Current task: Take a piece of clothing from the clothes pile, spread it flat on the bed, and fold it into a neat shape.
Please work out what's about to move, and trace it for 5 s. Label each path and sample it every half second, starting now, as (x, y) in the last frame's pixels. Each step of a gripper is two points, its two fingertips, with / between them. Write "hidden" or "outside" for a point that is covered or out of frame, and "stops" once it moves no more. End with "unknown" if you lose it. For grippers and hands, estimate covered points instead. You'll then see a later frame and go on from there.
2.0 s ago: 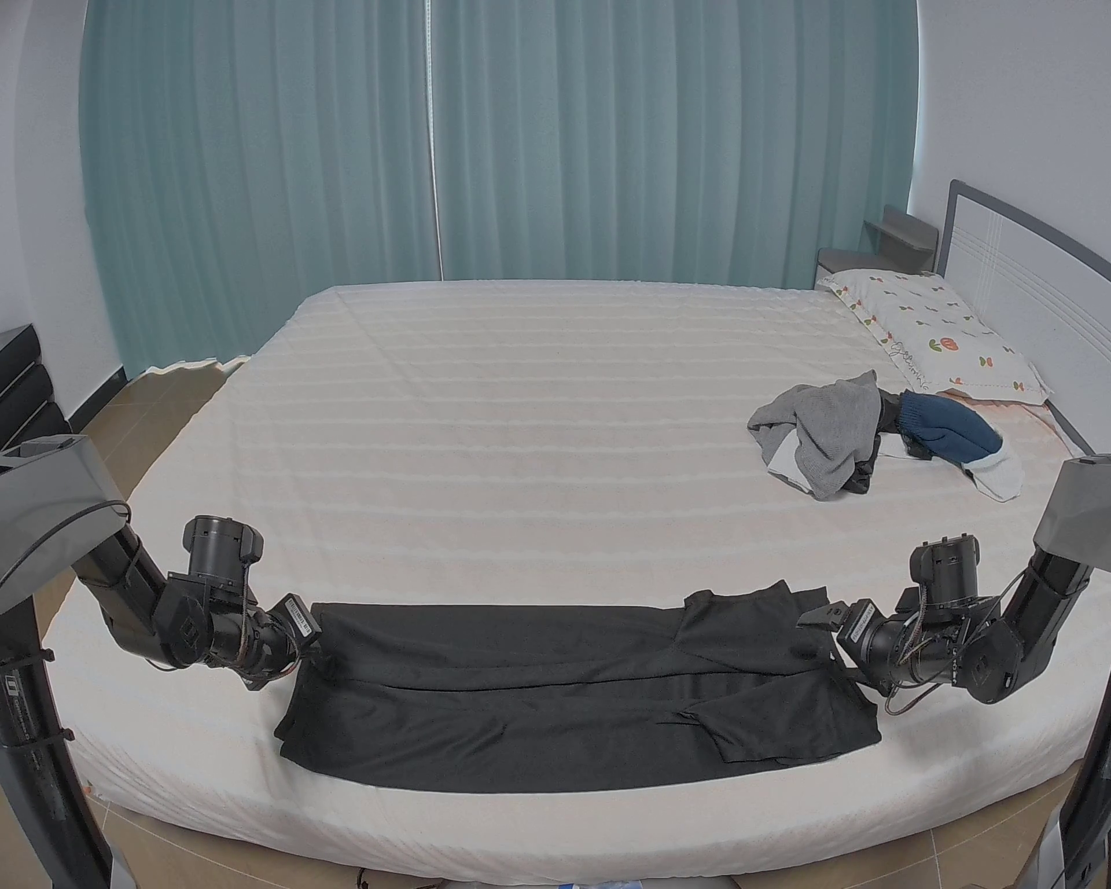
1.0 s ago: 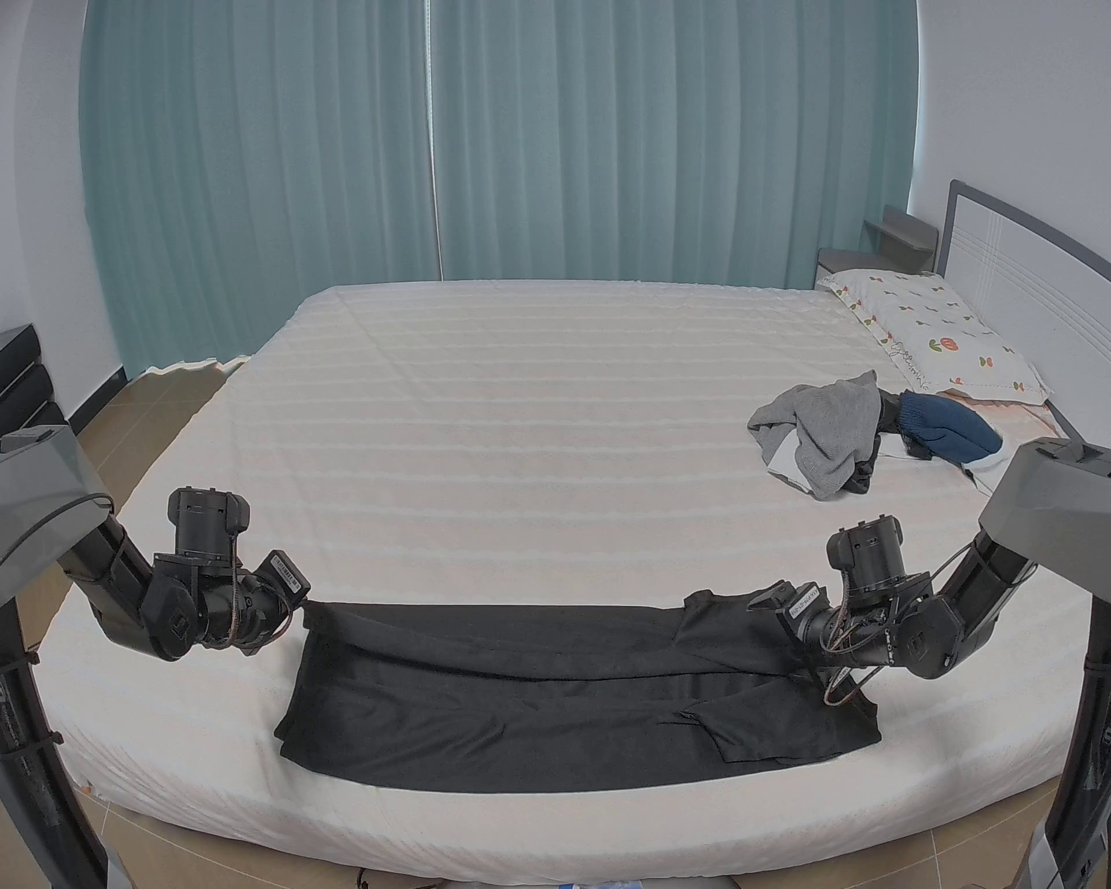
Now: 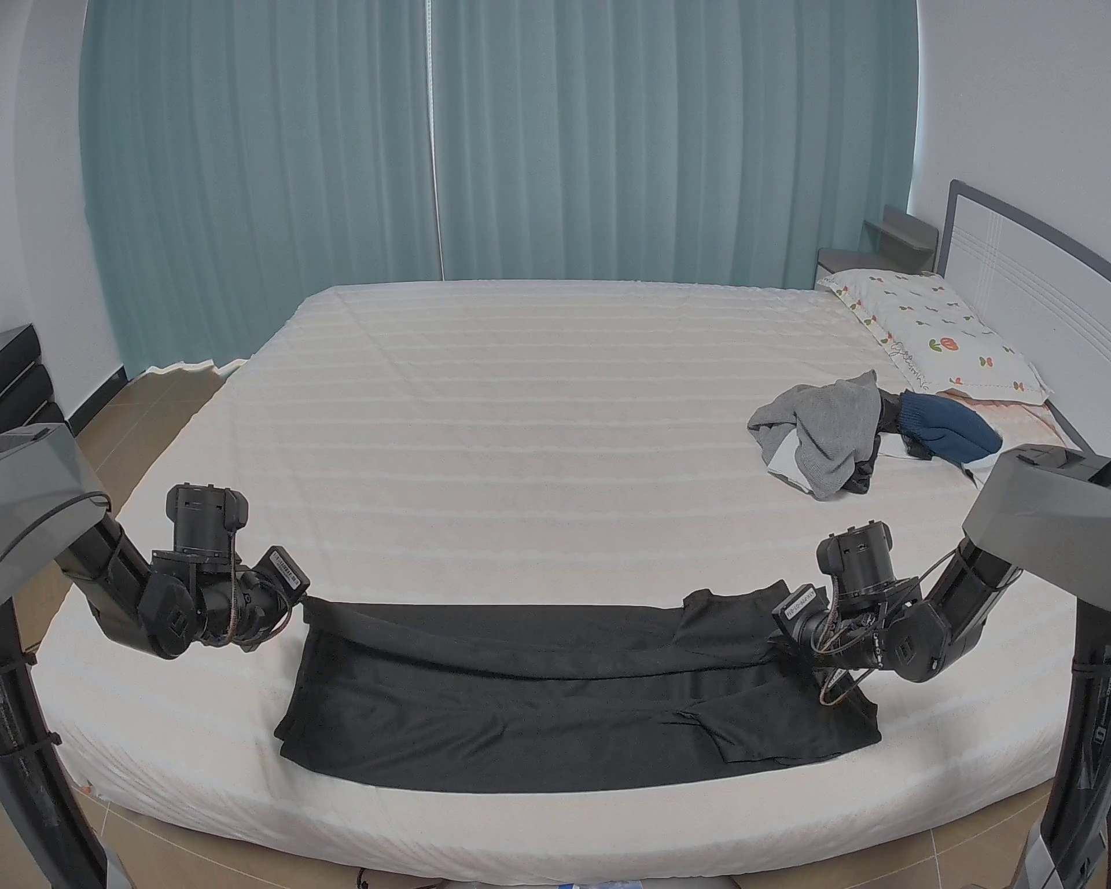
black T-shirt: (580, 691) (573, 669) (572, 666) (575, 679) (578, 693) stops
robot's left gripper: (300, 594)/(303, 591) (298, 520)/(301, 516) (289, 556)/(292, 553) (286, 637)/(289, 635) (285, 665)/(298, 656) (264, 648)/(321, 608) (302, 614)/(342, 578) (318, 611)/(321, 609) (303, 601)/(306, 598) stops
robot's right gripper: (777, 627)/(779, 630) (786, 531)/(788, 535) (796, 566)/(798, 569) (792, 639)/(795, 641) (786, 656)/(790, 659) (781, 590)/(830, 642) (809, 545)/(845, 602) (810, 553)/(842, 609) (803, 553)/(835, 607) (796, 550)/(826, 603) (815, 576)/(816, 579)

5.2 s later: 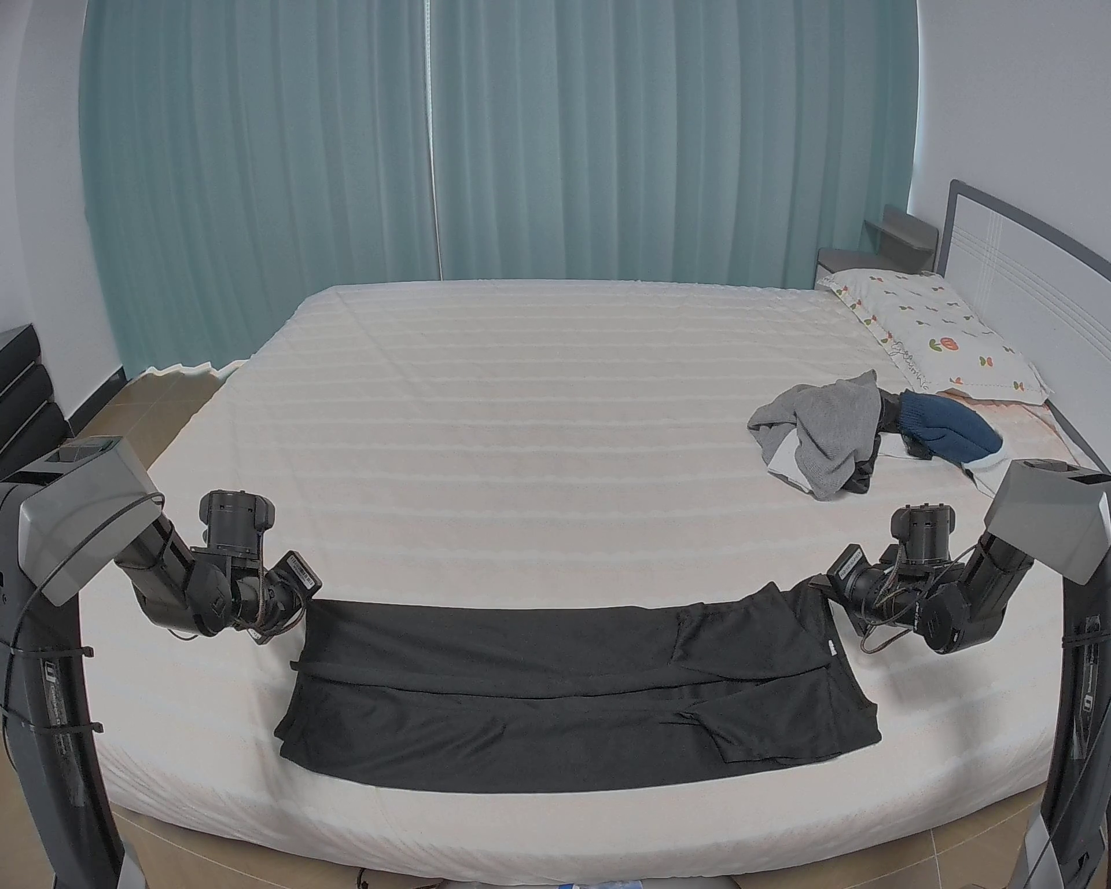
robot's left gripper: (305, 599)/(307, 597) (305, 599)/(308, 596) (303, 602)/(313, 592) (294, 644)/(338, 591) (292, 670)/(332, 628) (298, 673)/(301, 671) (293, 664)/(296, 662) stops
robot's right gripper: (818, 575)/(820, 578) (824, 574)/(825, 577) (822, 572)/(828, 584) (819, 548)/(847, 604) (823, 555)/(852, 612) (805, 579)/(840, 636) (788, 602)/(827, 658) (782, 605)/(821, 660) (802, 631)/(806, 636) (816, 641)/(819, 644) (822, 655)/(824, 657)

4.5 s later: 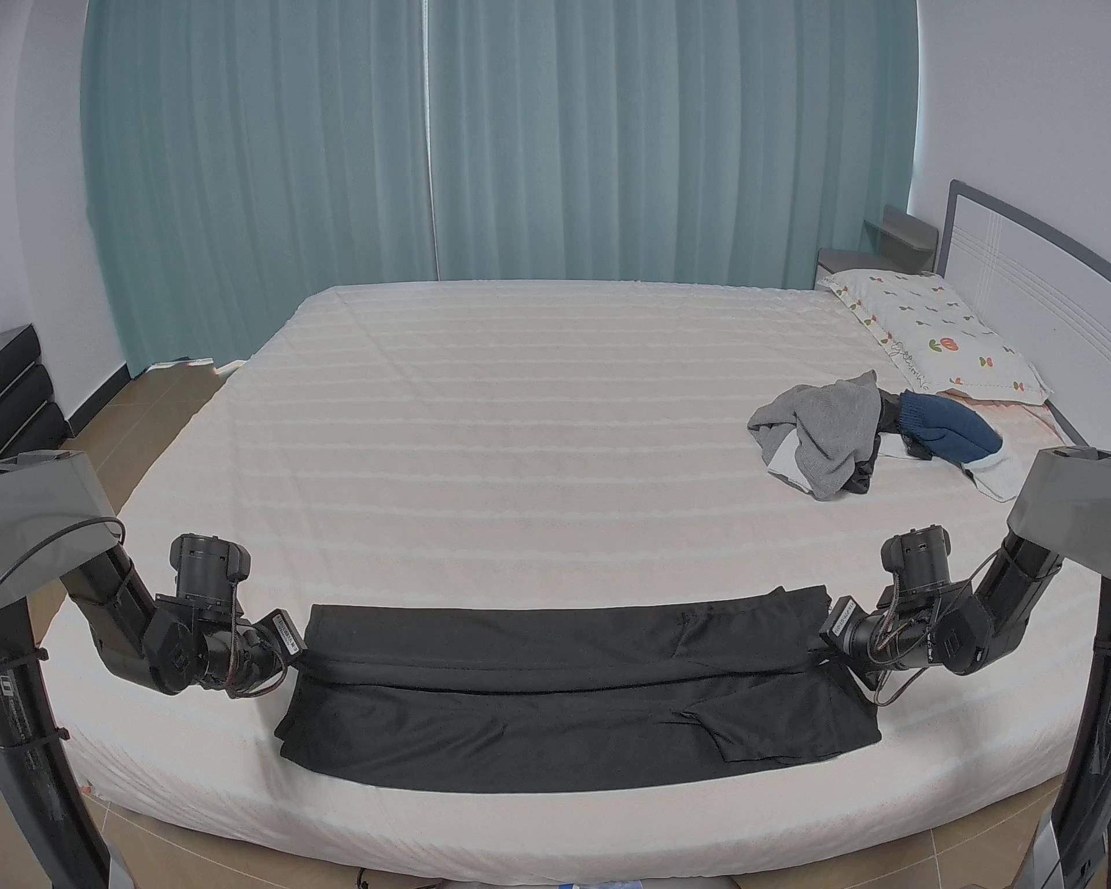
black T-shirt: (578, 693) (578, 694) (578, 694) (578, 694) (578, 694) (578, 694) (577, 694) (576, 693) (576, 693) (576, 666) (576, 655)
robot's left gripper: (291, 657)/(294, 655) (290, 657)/(293, 655) (287, 660)/(290, 658) (287, 669)/(292, 667) (263, 661)/(319, 618) (295, 630)/(343, 582) (306, 614)/(309, 611) (303, 611)/(306, 607) (279, 637)/(324, 586) (285, 648)/(335, 602) (286, 632)/(342, 608)
robot's right gripper: (816, 641)/(819, 644) (822, 655)/(824, 657) (825, 652)/(828, 655) (823, 657)/(826, 660) (815, 610)/(861, 655) (822, 591)/(862, 642) stops

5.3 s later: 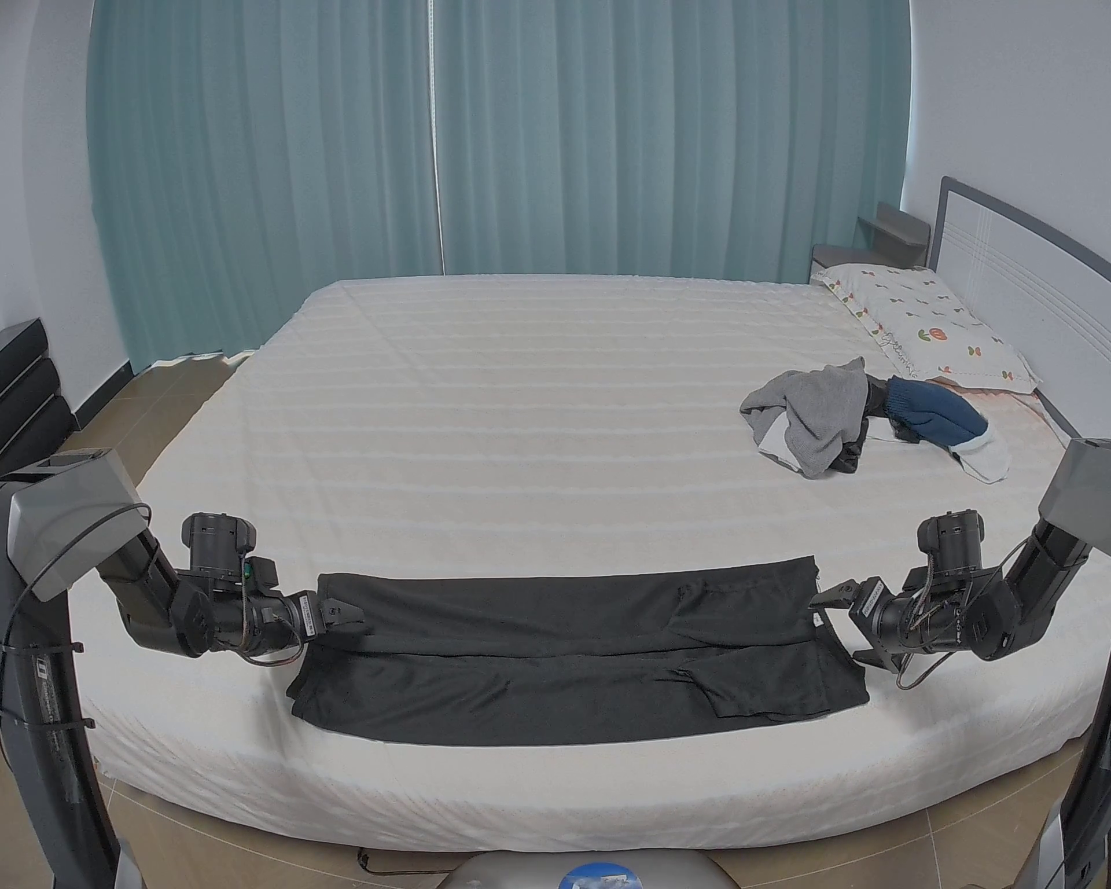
black T-shirt: (576, 655) (576, 655) (576, 656) (577, 650) (577, 640) (578, 632) (553, 632) (523, 634) (474, 634) (431, 634) (438, 640)
robot's left gripper: (306, 634)/(363, 617) (314, 635)/(372, 626) (341, 638)/(346, 637) (339, 632)/(344, 631) (339, 618)/(344, 616) (351, 603)/(356, 602) (372, 600)/(377, 598) (419, 578)/(425, 576) (483, 570)/(490, 568) (521, 570)/(527, 567) (494, 591)/(575, 556)

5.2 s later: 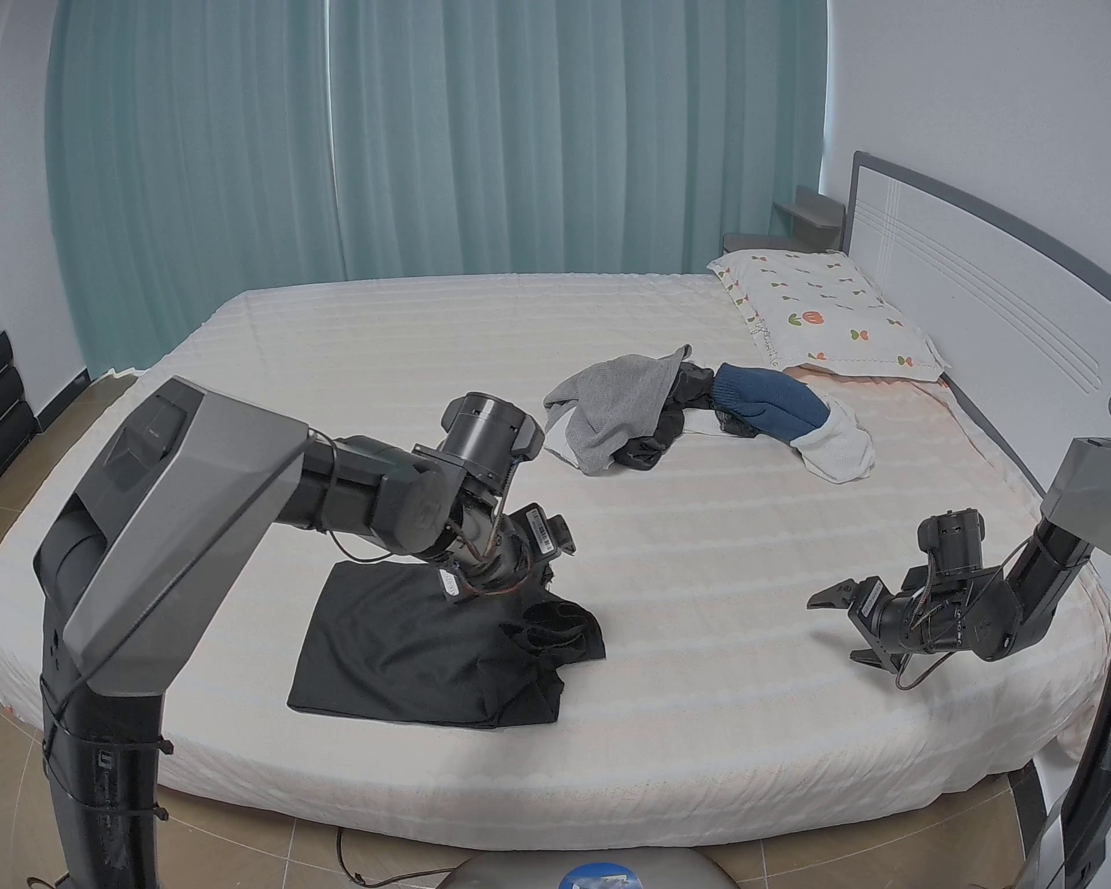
black T-shirt: (441, 642) (463, 642) (496, 643) (572, 646) (616, 650) (618, 655) (619, 661) (621, 674) stops
robot's left gripper: (477, 590)/(556, 550) (392, 623)/(453, 562) (344, 647)/(386, 578) (334, 651)/(372, 582) (335, 656)/(374, 588) (334, 656)/(373, 588) (346, 659)/(387, 591) (350, 661)/(394, 594) (353, 663)/(397, 597) (368, 646)/(415, 581) (436, 624)/(496, 573)
robot's right gripper: (813, 596)/(854, 647) (796, 595)/(840, 643) (694, 585)/(764, 622) (657, 608)/(738, 623) (711, 663)/(792, 665) (769, 675)/(843, 683) (751, 589)/(811, 626) (669, 605)/(730, 643) (662, 581)/(721, 622) (719, 540)/(768, 585) (722, 550)/(770, 596)

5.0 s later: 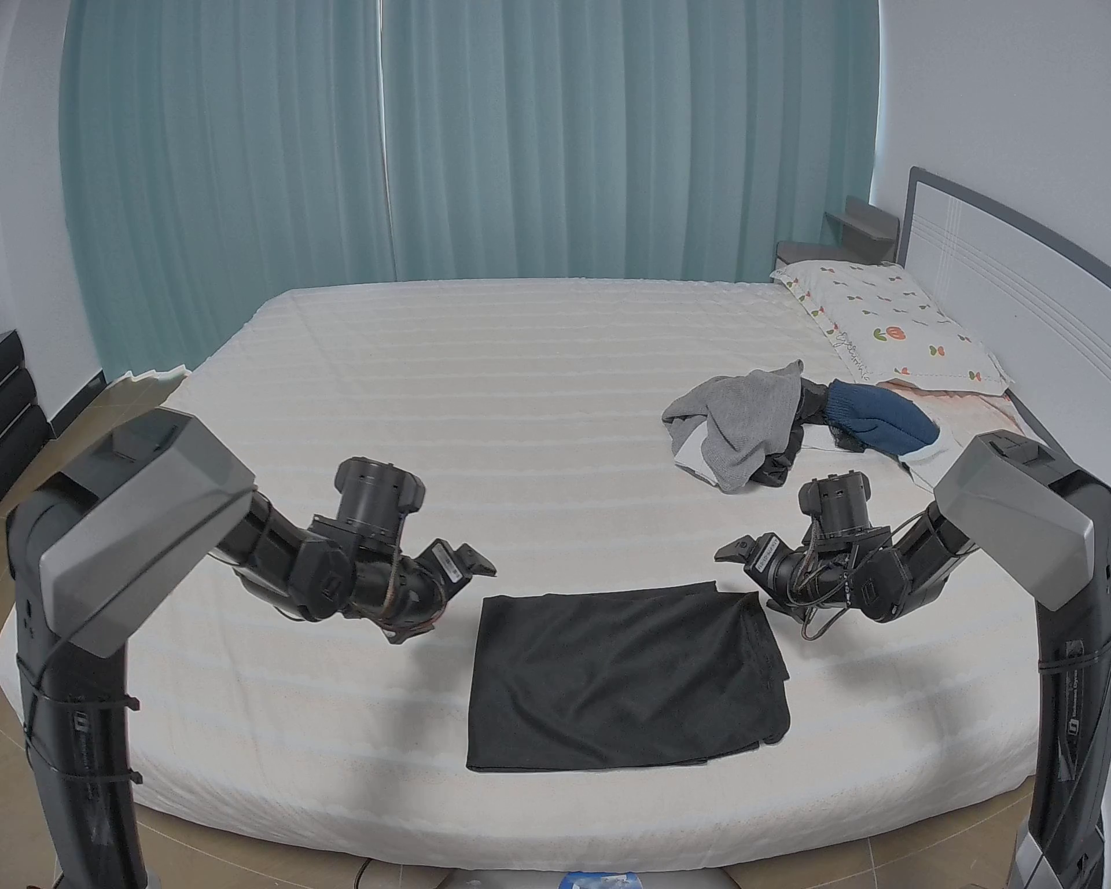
robot's left gripper: (436, 624)/(496, 573) (478, 618)/(503, 600) (472, 610)/(475, 607) (471, 609)/(474, 607) (464, 614)/(468, 611) (462, 614)/(466, 611) (435, 635)/(493, 589) (422, 639)/(473, 583) (418, 634)/(470, 577) (418, 634)/(470, 577) (438, 631)/(494, 577)
robot's right gripper: (722, 550)/(770, 596) (719, 557)/(767, 602) (728, 564)/(775, 608) (743, 583)/(745, 585) (743, 553)/(745, 555) (735, 562)/(739, 566) (723, 575)/(769, 612) (730, 671)/(779, 703) (766, 706)/(769, 708) (765, 709)/(781, 718) (749, 620)/(796, 656)

